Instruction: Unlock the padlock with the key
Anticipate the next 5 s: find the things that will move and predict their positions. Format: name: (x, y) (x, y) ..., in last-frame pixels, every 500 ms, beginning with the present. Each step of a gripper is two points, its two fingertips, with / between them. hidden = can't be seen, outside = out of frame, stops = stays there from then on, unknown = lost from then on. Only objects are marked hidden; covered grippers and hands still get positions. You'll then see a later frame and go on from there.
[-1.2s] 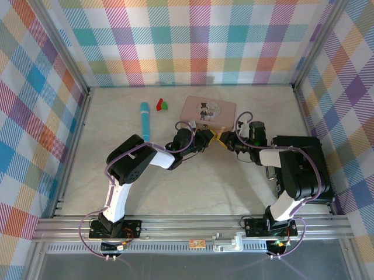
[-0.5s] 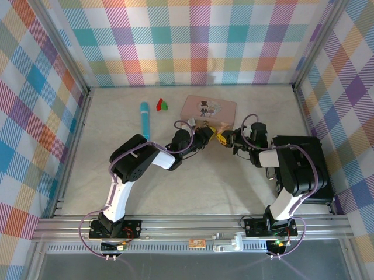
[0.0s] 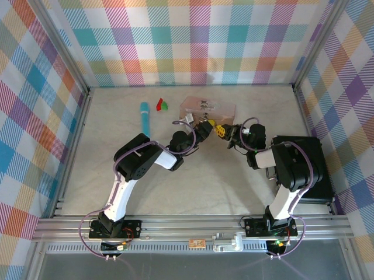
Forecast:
pink tin box: (207, 114) (211, 118) (214, 122) (214, 123) (214, 122) (215, 120) (214, 119) (212, 120) (210, 122) stops
small brass padlock: (206, 117) (207, 126) (209, 135) hidden hidden hidden hidden hidden (203, 138) stops
robot's left gripper: (214, 123)/(214, 123) (216, 132)/(217, 131) (215, 143)/(216, 142) (207, 146)/(212, 142) (191, 143)/(196, 139) (190, 141)/(194, 136) (189, 140)/(192, 136) (193, 144)/(196, 140) (198, 140)/(200, 136) (201, 140)/(203, 138) (203, 138)/(203, 138)
robot's right gripper: (216, 127)/(216, 127) (218, 133)/(218, 138) (224, 138)/(230, 144) (222, 142)/(230, 144) (207, 151)/(218, 146) (209, 150)/(220, 143) (213, 150)/(219, 146) (208, 150)/(209, 149) (205, 151)/(206, 151) (203, 151)/(205, 151) (201, 152)/(206, 149)

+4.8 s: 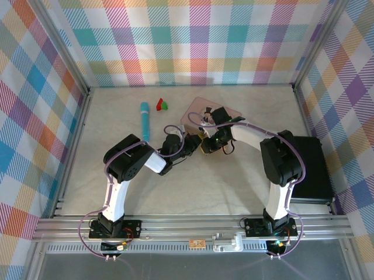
key with brown tag: (204, 149) (204, 149) (203, 149) (203, 148) (205, 148) (200, 143) (195, 144) (191, 156) (191, 163) stops
robot's left gripper: (203, 138)/(203, 138) (203, 138)/(203, 138) (200, 138)/(200, 138) (200, 139)/(200, 138) (199, 140)/(199, 140) (193, 137)/(193, 137) (185, 136)/(185, 136) (188, 148)/(188, 148) (189, 155)/(190, 154) (176, 150)/(190, 146) (123, 126)/(143, 119)
robot's right gripper: (203, 151)/(204, 150) (205, 143)/(217, 142) (225, 125)/(240, 133) (223, 127)/(234, 136) (223, 127)/(233, 136) (223, 127)/(233, 136) (222, 127)/(234, 136) (226, 117)/(244, 122) (234, 127)/(254, 130) (244, 130)/(264, 132) (245, 133)/(265, 133)

